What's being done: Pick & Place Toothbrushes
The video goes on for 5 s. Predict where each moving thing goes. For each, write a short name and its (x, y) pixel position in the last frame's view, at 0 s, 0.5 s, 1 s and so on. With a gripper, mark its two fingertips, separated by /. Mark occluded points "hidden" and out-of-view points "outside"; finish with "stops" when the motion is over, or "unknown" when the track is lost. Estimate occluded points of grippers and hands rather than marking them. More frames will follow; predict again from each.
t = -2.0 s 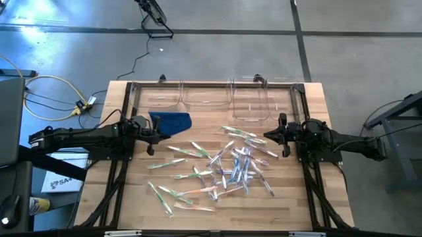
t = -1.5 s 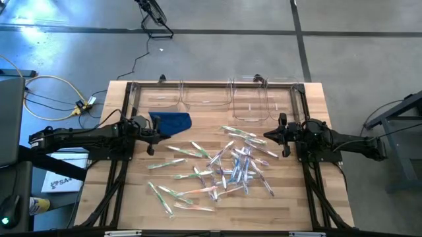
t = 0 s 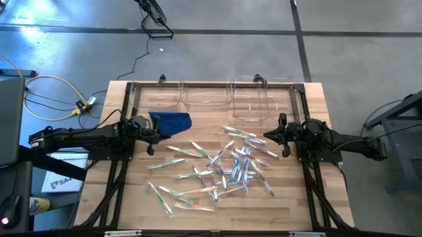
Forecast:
robot's left gripper: (171, 138)/(171, 138) (171, 138)/(171, 138) (171, 135)/(171, 135) (175, 131)/(175, 131) stops
robot's right gripper: (263, 135)/(263, 135) (264, 135)/(263, 135) (264, 134)/(264, 134) (264, 134)/(264, 134) (264, 133)/(264, 133) (264, 133)/(264, 133) (264, 128)/(264, 128) (258, 131)/(258, 130) (255, 142)/(255, 142) (249, 144)/(249, 144) (248, 143)/(248, 143)

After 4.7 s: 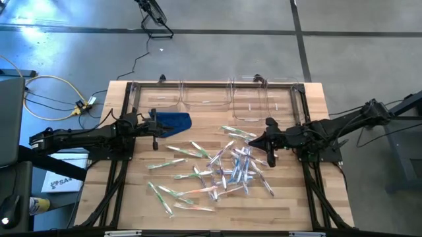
purple toothbrush in clear wrapper: (251, 157) (251, 157) (251, 157) (251, 157) (251, 157) (251, 157) (251, 157) (251, 157) (251, 157) (243, 144) (232, 128)
robot's left gripper: (175, 129)/(175, 129) (175, 129)/(175, 129) (175, 129)/(175, 129) (175, 130)/(175, 130) (174, 130)/(174, 130) (174, 131)/(174, 131) (174, 131)/(174, 131) (174, 131)/(174, 131) (174, 131)/(174, 131) (175, 127)/(175, 127) (174, 120)/(174, 124)
robot's right gripper: (249, 144)/(249, 144) (248, 143)/(248, 143) (239, 143)/(240, 138) (239, 152)/(242, 144) (238, 153)/(241, 146) (239, 154)/(241, 146) (239, 153)/(242, 147) (240, 151)/(241, 149) (240, 151)/(241, 149) (234, 146)/(235, 144) (225, 124)/(226, 122)

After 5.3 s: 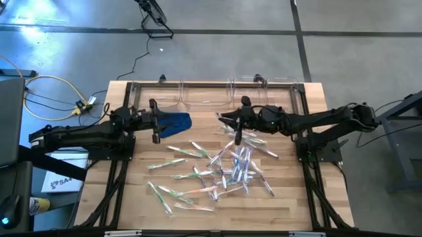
purple toothbrush in clear wrapper: (226, 118) (224, 119) (222, 119) (222, 119) (222, 119) (222, 119) (222, 119) (222, 120) (221, 121) (216, 124) (216, 124)
robot's left gripper: (177, 116)/(177, 123) (189, 115)/(189, 121) (203, 124)/(203, 131) (217, 122)/(216, 129) (220, 121)/(219, 128) (220, 122)/(219, 129) (220, 123)/(219, 127) stops

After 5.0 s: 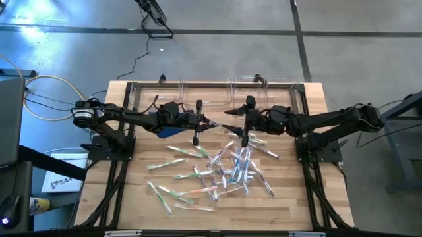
purple toothbrush in clear wrapper: (216, 124) (216, 122) (211, 108) (203, 106) (183, 98) (167, 91) (158, 86) (155, 90) (156, 97) (159, 101) (160, 101)
robot's left gripper: (219, 126)/(219, 126) (218, 121)/(218, 121) (215, 109)/(215, 109) (208, 108)/(208, 108) (180, 96)/(180, 96) (164, 89)/(164, 89) (153, 89)/(153, 89) (154, 93)/(154, 93) (153, 92)/(155, 95) (162, 85)/(164, 88) (162, 83)/(164, 87)
robot's right gripper: (223, 125)/(225, 113) (229, 128)/(231, 116) (231, 130)/(233, 120) (234, 126)/(234, 126) (239, 122)/(239, 122) stops

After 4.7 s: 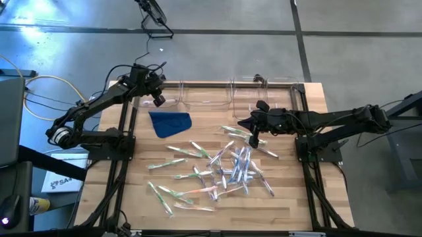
robot's left gripper: (162, 84)/(164, 88) (159, 81)/(162, 85) (171, 96)/(173, 102) (177, 112)/(177, 118) (178, 119)/(178, 125) (177, 121)/(177, 127) (178, 130)/(176, 135) stops
robot's right gripper: (238, 123)/(238, 123) (237, 122)/(237, 122) (237, 120)/(237, 120) (237, 120)/(237, 120) (237, 120)/(237, 120) (236, 124)/(236, 124) (235, 124)/(235, 124) (234, 131)/(234, 131) (242, 133)/(242, 133) (242, 133)/(242, 133) (244, 135)/(245, 134)

